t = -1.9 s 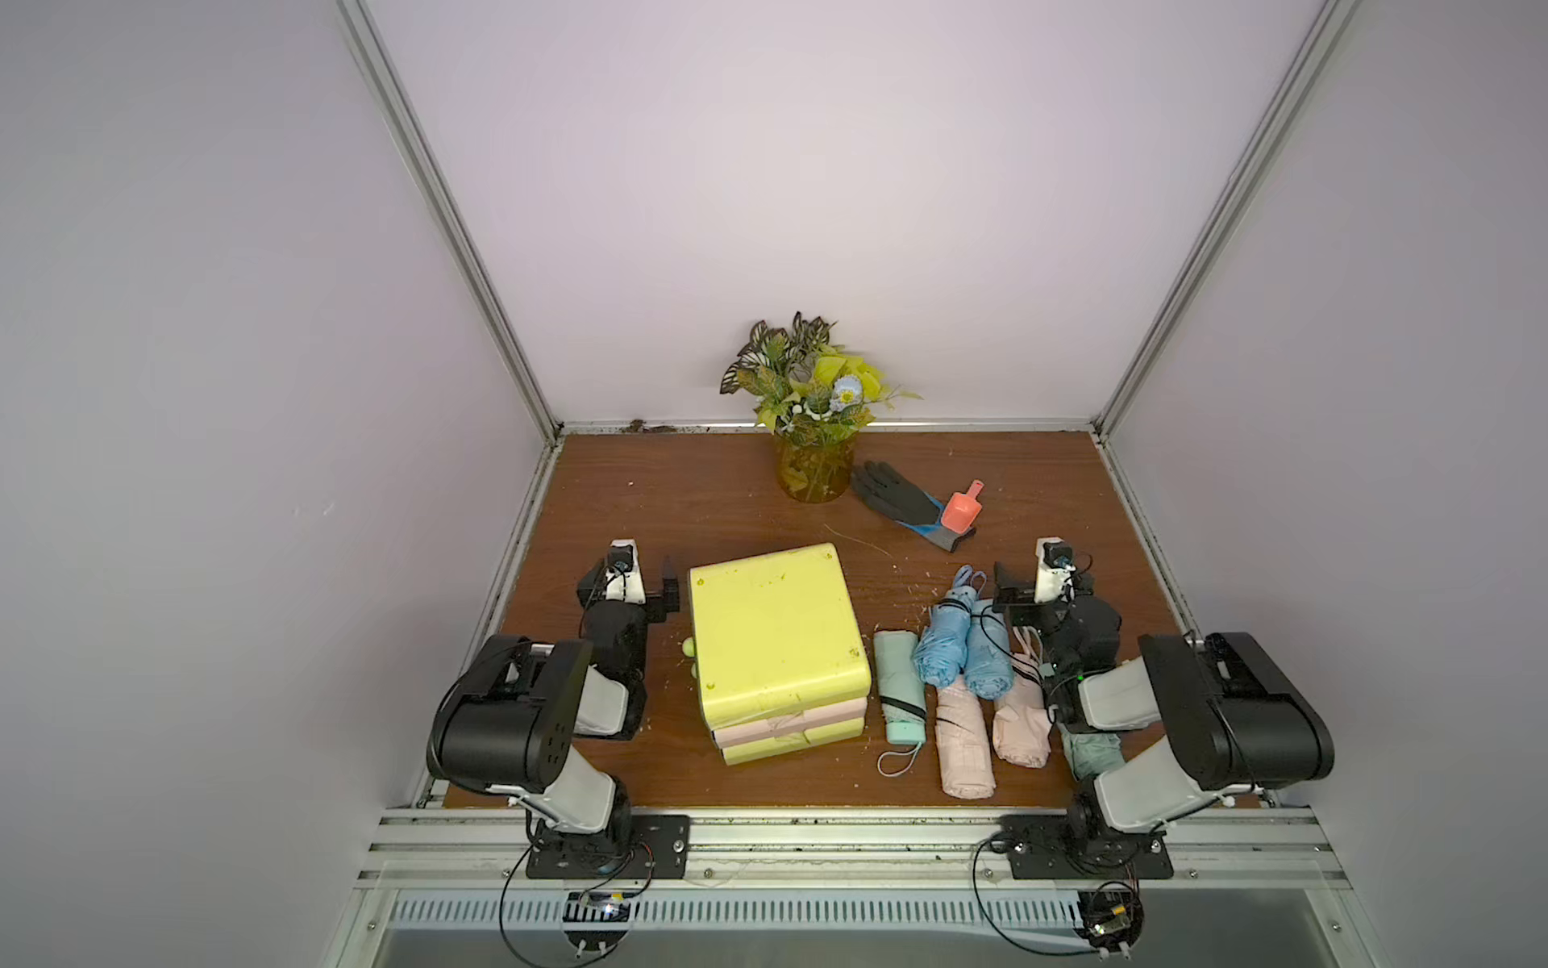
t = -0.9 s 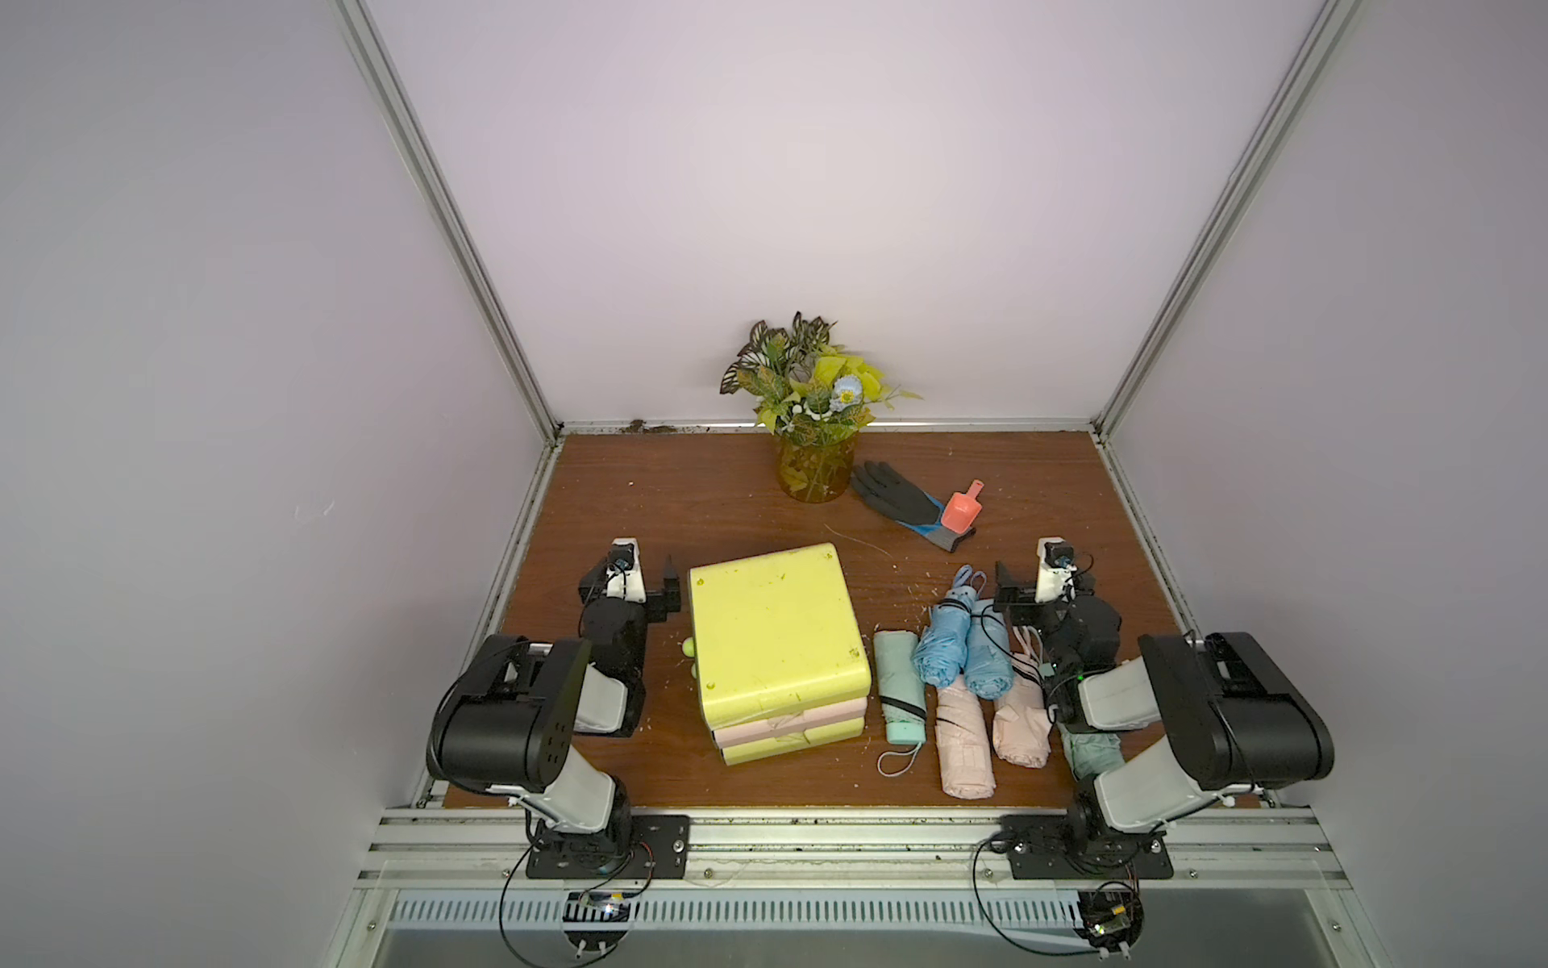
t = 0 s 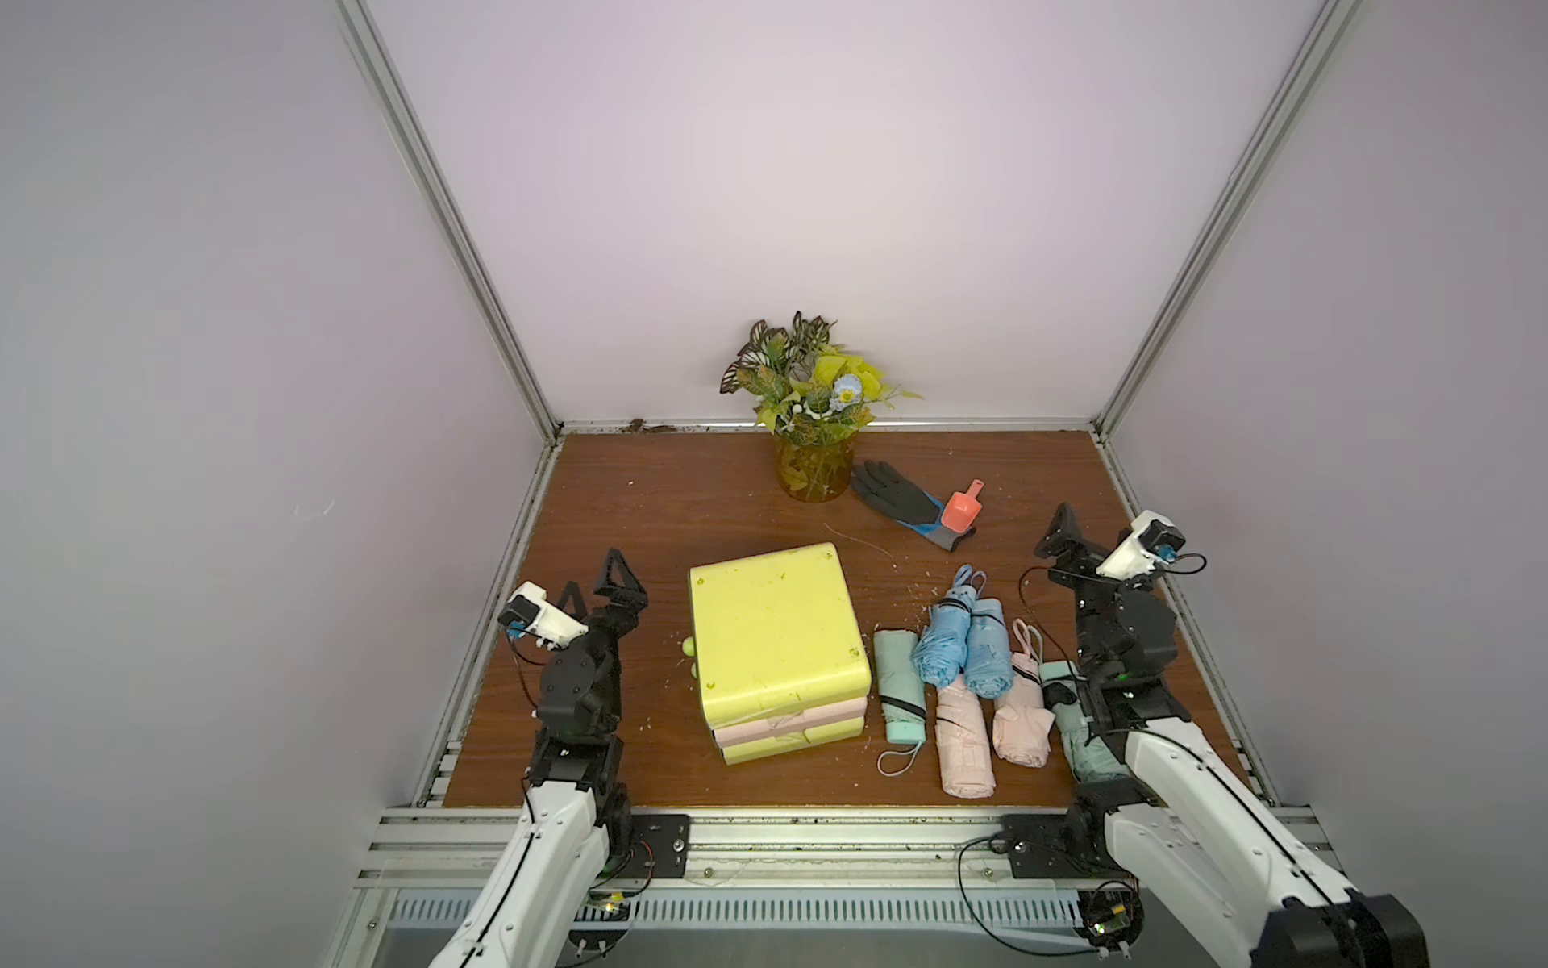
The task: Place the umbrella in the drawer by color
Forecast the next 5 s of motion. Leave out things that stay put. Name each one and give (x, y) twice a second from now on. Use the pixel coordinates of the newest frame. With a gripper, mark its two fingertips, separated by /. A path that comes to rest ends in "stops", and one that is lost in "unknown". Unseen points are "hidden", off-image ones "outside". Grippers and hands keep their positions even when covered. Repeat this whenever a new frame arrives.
yellow drawer cabinet: (776, 653) (776, 653) (775, 652) (764, 644) (766, 637) (764, 634) (763, 632) (757, 612) (747, 590) (752, 587) (773, 571)
green top drawer: (776, 644) (776, 644) (775, 643) (764, 634) (764, 629) (764, 627) (761, 625) (755, 602) (747, 578) (752, 575) (773, 557)
left gripper: (571, 581)/(614, 549) (662, 603)/(688, 571) (718, 620)/(737, 589) (713, 627)/(733, 600) (700, 604)/(712, 573) (735, 552)/(740, 523) (737, 559)/(747, 530) (732, 569)/(744, 541) (726, 568)/(735, 537) (721, 565)/(732, 536) (741, 565)/(757, 535)
right gripper: (1064, 503)/(1118, 535) (916, 534)/(953, 564) (811, 563)/(839, 590) (762, 566)/(796, 590) (796, 540)/(823, 568) (856, 574)/(880, 603) (844, 629)/(872, 648) (844, 597)/(868, 620) (833, 542)/(853, 569) (803, 553)/(832, 580) (820, 519)/(847, 548)

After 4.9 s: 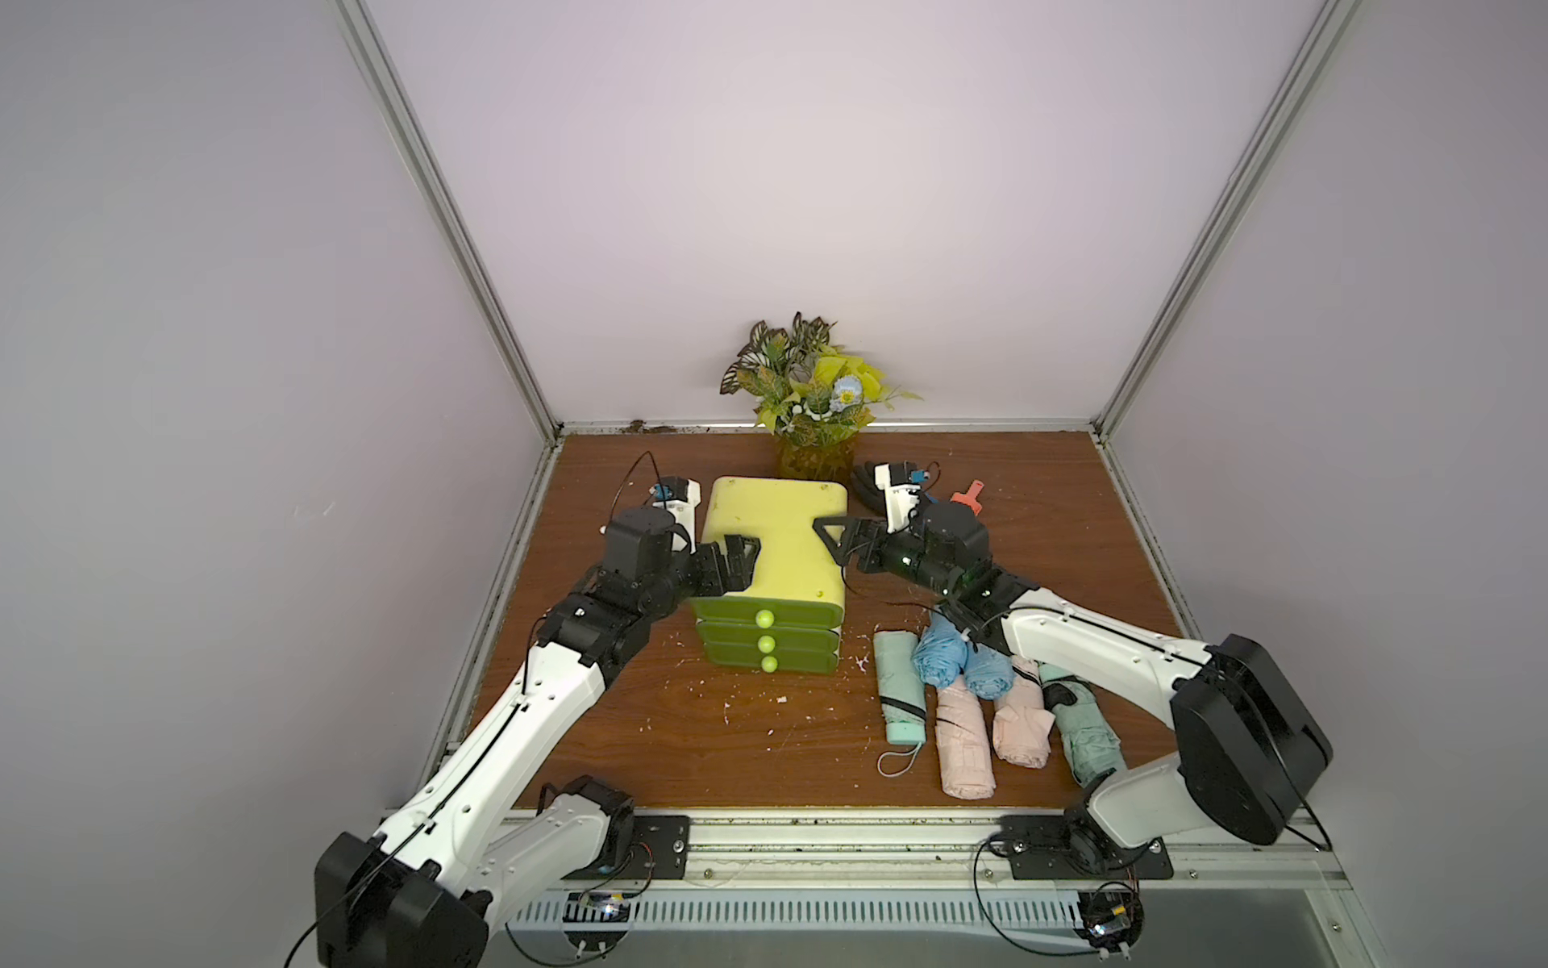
yellow drawer cabinet: (772, 574) (780, 563) (776, 558) (767, 557) (775, 547) (784, 540) stops
green top drawer: (772, 559) (780, 549) (775, 543) (765, 542) (776, 531) (786, 523) (786, 523) (786, 521) (786, 521) (790, 551) (798, 586)
right gripper: (813, 520)/(842, 549) (849, 513)/(869, 542) (832, 554)/(854, 582) (804, 582)/(831, 608) (829, 564)/(849, 592) (830, 574)/(851, 598) (789, 574)/(808, 588) (787, 572)/(804, 583) (786, 573)/(801, 580) (795, 604)/(809, 607) (799, 641)/(815, 642)

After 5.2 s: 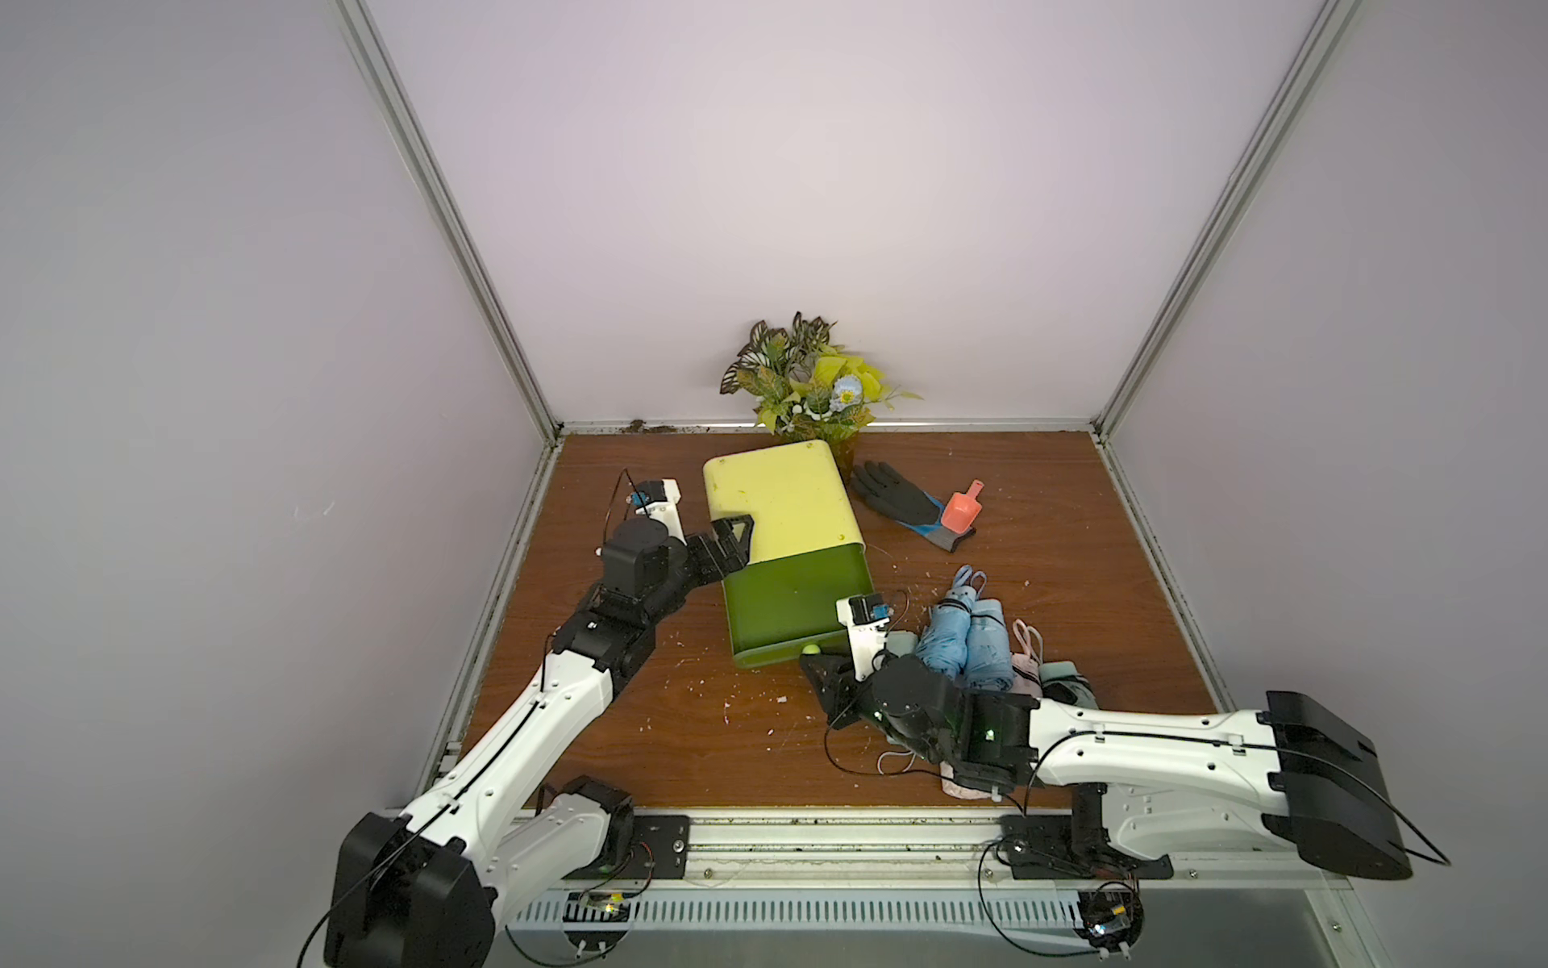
long pink folded umbrella: (963, 736) (963, 736) (963, 736) (963, 736) (962, 719) (954, 639) (918, 594) (865, 602) (849, 603) (831, 583) (811, 559)
bright blue folded umbrella: (946, 636) (946, 636) (946, 636) (946, 636) (937, 628) (902, 594) stops
left gripper: (738, 547)/(752, 515) (726, 530)/(745, 506) (713, 549)/(738, 532) (721, 573)/(743, 559) (721, 578)/(743, 566) (718, 568)/(746, 561) (720, 527)/(773, 543) (791, 523)/(831, 563) (808, 549)/(838, 584) (801, 544)/(825, 568) (788, 532)/(808, 543)
right gripper: (801, 656)/(817, 656) (815, 661)/(847, 653) (905, 702)/(943, 687) (939, 730)/(981, 720) (937, 712)/(983, 708) (933, 638)/(973, 635) (900, 602)/(934, 593) (852, 625)/(877, 595) (839, 629)/(865, 595) (848, 620)/(878, 571) (863, 609)/(897, 540)

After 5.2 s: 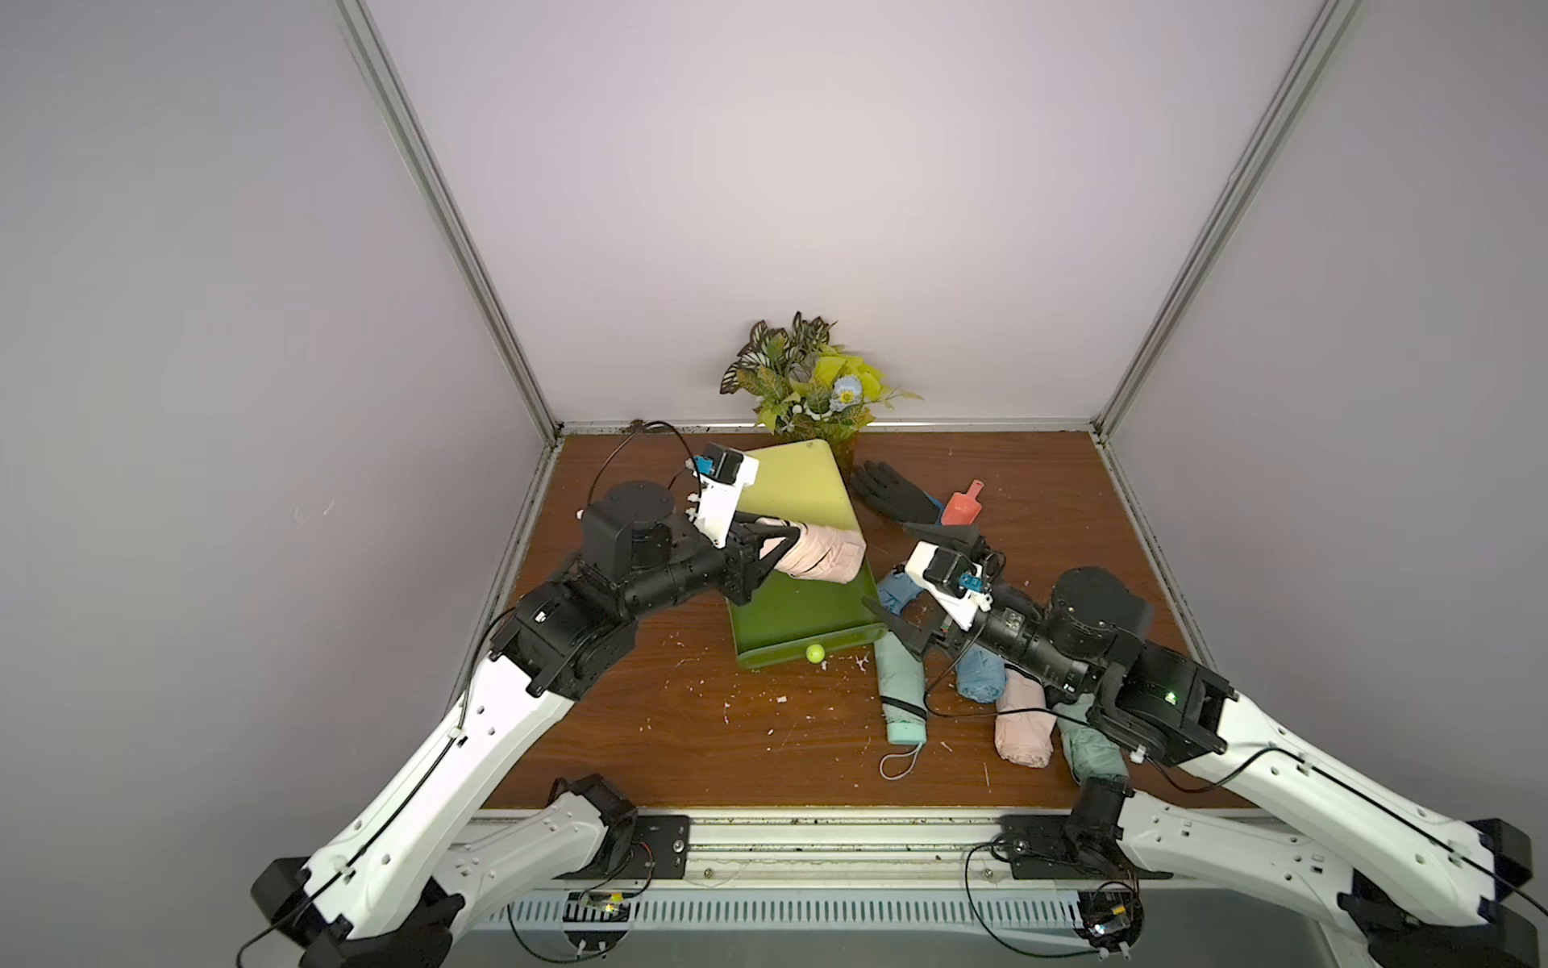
long pink folded umbrella: (803, 549) (805, 578) (807, 607) (808, 620) stops
ruffled pink folded umbrella: (1021, 711) (1021, 711) (1021, 711) (1021, 711) (1021, 711) (1023, 711) (1026, 708) (1015, 644) (980, 529) (908, 536) (836, 543)
left gripper: (784, 528)/(801, 532) (787, 556)/(804, 558) (766, 552)/(800, 559) (723, 528)/(780, 539) (693, 548)/(757, 567) (677, 567)/(745, 593) (678, 570)/(746, 600) (681, 570)/(747, 600) (688, 564)/(751, 590) (720, 550)/(767, 565) (752, 536)/(784, 540)
right gripper: (868, 605)/(905, 528) (896, 568)/(949, 520) (890, 572)/(947, 526) (892, 580)/(944, 532) (942, 651)/(1000, 617) (981, 705)/(1041, 691) (991, 706)/(1042, 705) (988, 655)/(1033, 653) (959, 554)/(1001, 554) (904, 542)/(939, 553) (848, 530)/(877, 552)

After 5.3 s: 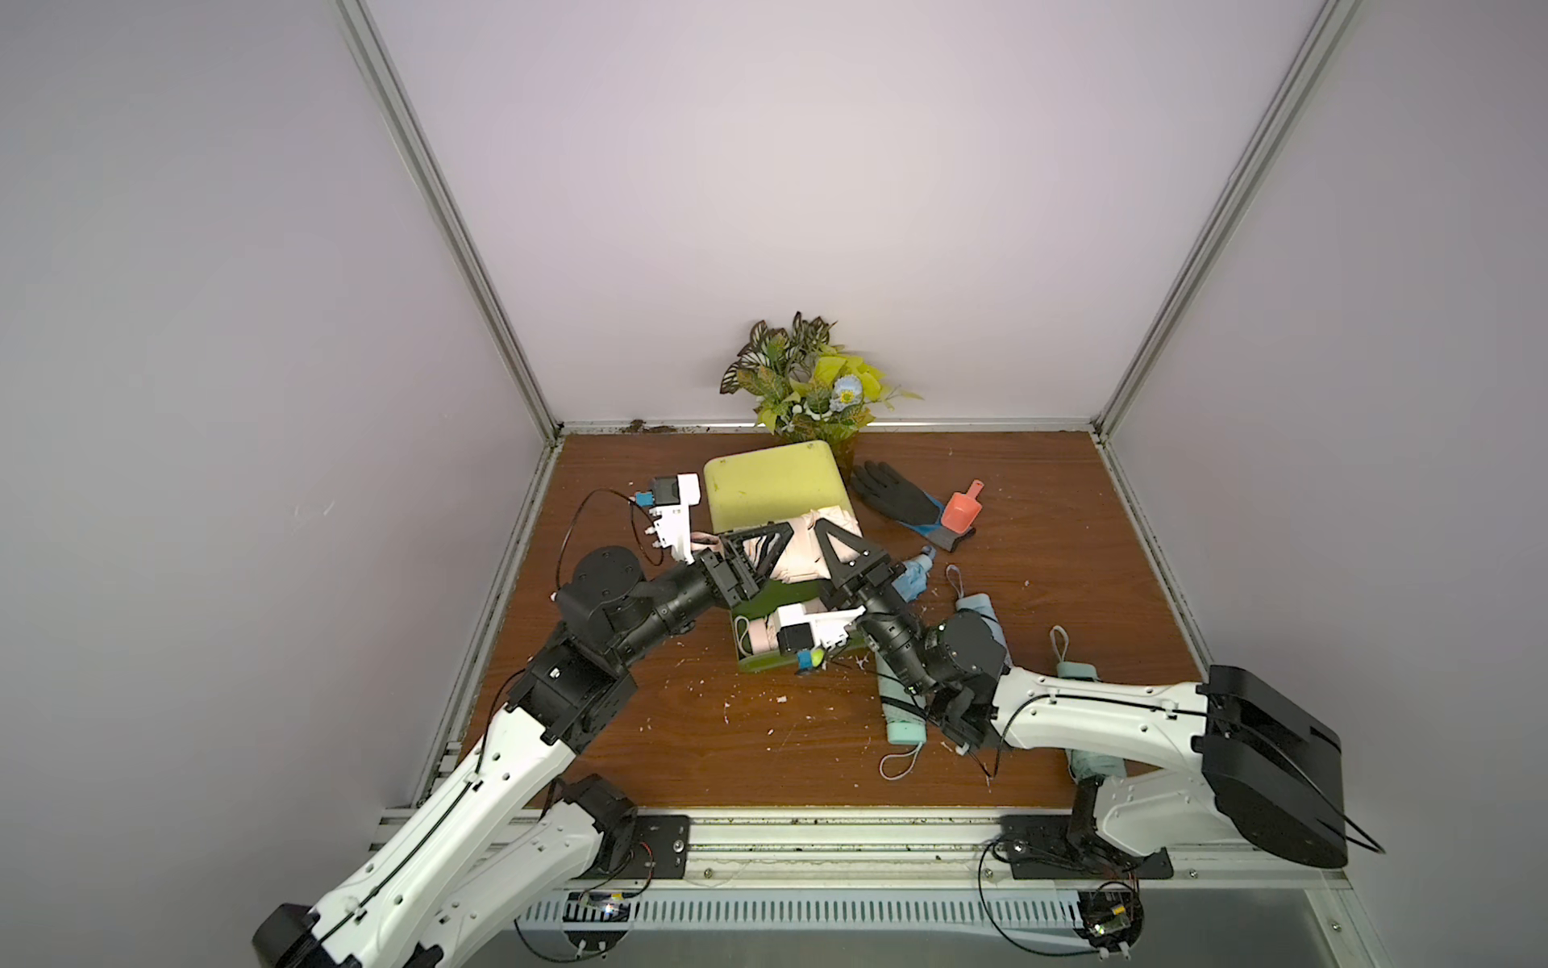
ruffled pink folded umbrella: (793, 547) (784, 545) (736, 522) (753, 566) (772, 577) (771, 590) (767, 586) (766, 586) (765, 588) (764, 590) (762, 605)
left gripper: (772, 528)/(793, 525) (758, 523)/(775, 523) (707, 507)/(727, 507) (733, 544)/(753, 544) (752, 555)/(769, 553) (751, 566)/(768, 563) (758, 550)/(775, 546) (764, 552)/(786, 536) stops
right gripper: (815, 523)/(839, 552) (838, 527)/(821, 581) (907, 546)/(852, 601) (966, 533)/(897, 578) (967, 536)/(897, 577) (949, 540)/(886, 582) (932, 544)/(877, 589) (902, 554)/(855, 599) (843, 552)/(811, 605) (817, 552)/(788, 605) (813, 564)/(793, 603)

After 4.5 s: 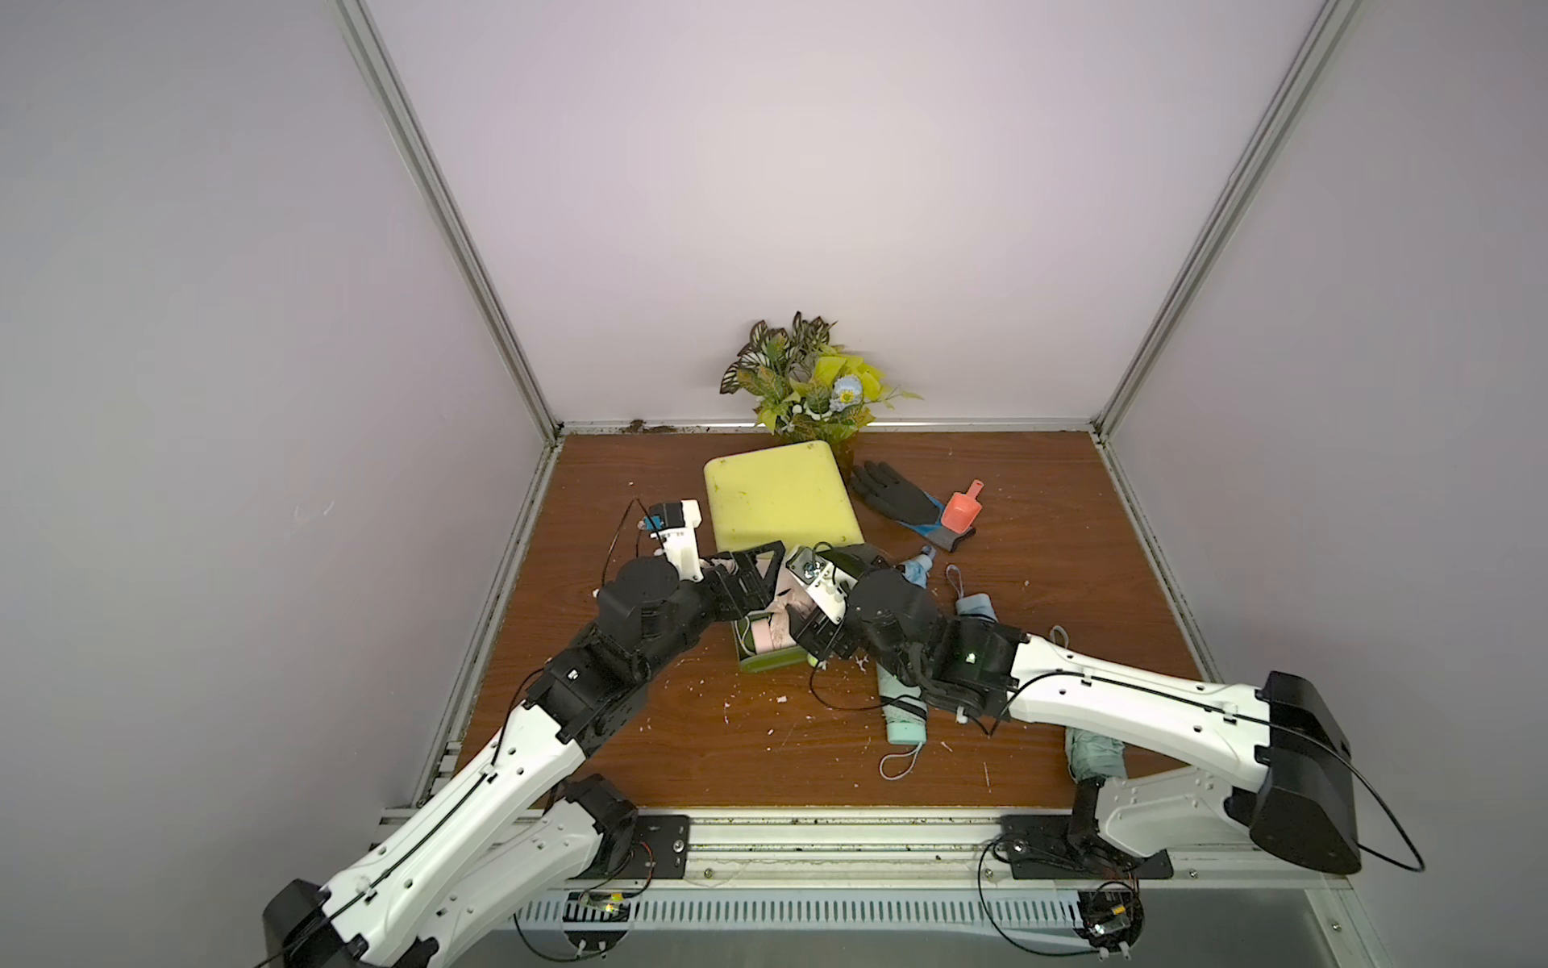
ruffled pink folded umbrella: (764, 590) (762, 605) (761, 604) (760, 603) (759, 603) (760, 602) (764, 597) (798, 583) stops
left gripper: (767, 557)/(784, 542) (772, 561)/(791, 547) (762, 575)/(781, 563) (752, 588)/(771, 580) (742, 600)/(761, 596) (736, 604)/(755, 602) (745, 593)/(764, 593) (778, 558)/(796, 556) (769, 516)/(803, 508) (739, 517)/(764, 502) (750, 472)/(755, 443)
right gripper: (815, 552)/(786, 605) (817, 564)/(791, 605) (836, 560)/(807, 603) (854, 556)/(822, 602) (871, 552)/(837, 600) (876, 554)/(842, 600) (878, 552)/(844, 595) (878, 552)/(844, 595) (870, 554)/(836, 598) (859, 560)/(825, 606) (861, 610)/(830, 653)

